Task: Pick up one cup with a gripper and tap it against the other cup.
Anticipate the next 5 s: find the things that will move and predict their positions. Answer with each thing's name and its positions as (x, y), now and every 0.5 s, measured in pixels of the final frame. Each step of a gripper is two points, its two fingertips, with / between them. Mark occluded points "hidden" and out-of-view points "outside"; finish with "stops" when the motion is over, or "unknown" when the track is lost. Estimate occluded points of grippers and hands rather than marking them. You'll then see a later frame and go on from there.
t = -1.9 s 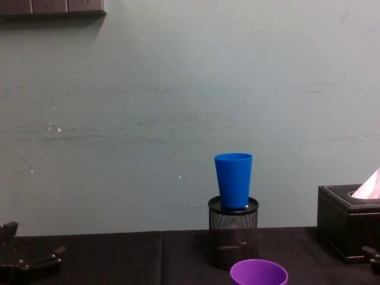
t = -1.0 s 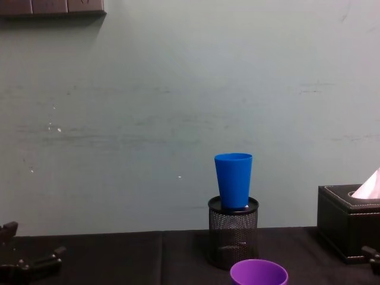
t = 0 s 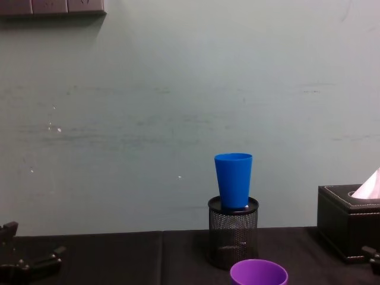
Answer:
right gripper: (365, 251)/(379, 235) (365, 248)/(379, 232) (364, 245)/(379, 229) (364, 242)/(379, 226) (345, 265)/(372, 238) (320, 281)/(353, 258) (286, 284)/(319, 274) (252, 284)/(286, 272) (241, 284)/(272, 270) (236, 284)/(265, 269) (239, 284)/(265, 271)

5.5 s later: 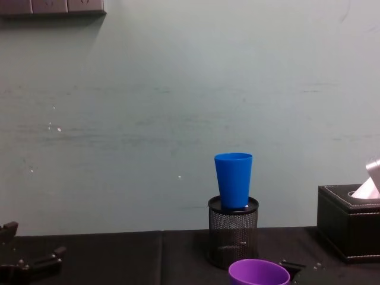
purple plastic cup: (259, 276) (260, 250) (261, 224) (262, 204) (262, 204) (262, 204) (262, 204) (262, 204) (262, 204) (262, 205) (257, 208)
right gripper: (242, 284)/(266, 274) (243, 251)/(267, 238) (244, 217)/(268, 202) (245, 189)/(268, 173) (245, 190)/(269, 173) (245, 190)/(269, 173) (245, 190)/(269, 173) (245, 190)/(269, 173) (245, 190)/(269, 173) (244, 191)/(268, 174) (240, 195)/(264, 178)

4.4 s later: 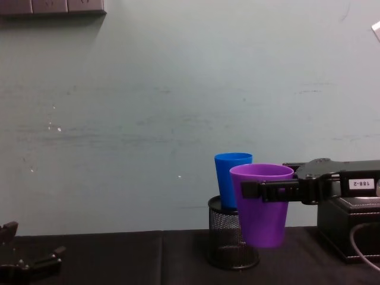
purple plastic cup: (262, 204) (258, 209) (254, 204) (254, 202) (254, 202) (252, 201) (250, 199) (245, 191) (244, 188) (244, 185) (244, 180)
right gripper: (245, 190)/(269, 173) (241, 195)/(265, 178) (236, 192)/(260, 177) (236, 189)/(260, 175) (236, 190)/(260, 176) (235, 189)/(258, 175) (234, 186)/(256, 174) (229, 178)/(251, 168) (227, 175)/(249, 166) (225, 173)/(247, 165) (225, 167)/(247, 160)

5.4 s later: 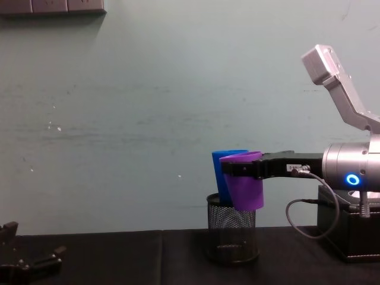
purple plastic cup: (243, 180) (243, 180) (243, 180) (243, 180) (243, 180) (243, 180) (243, 183) (248, 190) (259, 207) (267, 235) (275, 262)
right gripper: (224, 167)/(246, 160) (224, 168)/(246, 161) (224, 168)/(246, 161) (224, 168)/(246, 161) (224, 168)/(246, 161) (224, 168)/(246, 161) (224, 171)/(247, 163) (228, 176)/(253, 167) (238, 196)/(265, 182) (246, 233)/(275, 215) (255, 269)/(284, 248)

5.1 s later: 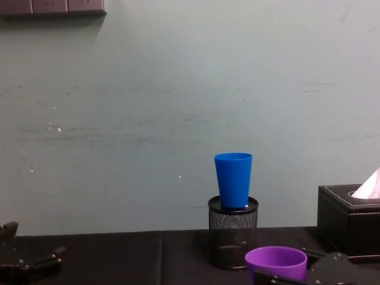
purple plastic cup: (276, 268) (275, 271) (274, 273) (274, 273) (278, 274) (281, 275) stops
right gripper: (256, 277)/(286, 254) (255, 281)/(285, 260) (254, 284)/(284, 265) (254, 283)/(284, 263) (255, 275)/(286, 253) (256, 267)/(287, 243) (262, 254)/(294, 231) (284, 223)/(324, 208) (338, 233)/(379, 220) (344, 236)/(379, 223) (348, 237)/(379, 224)

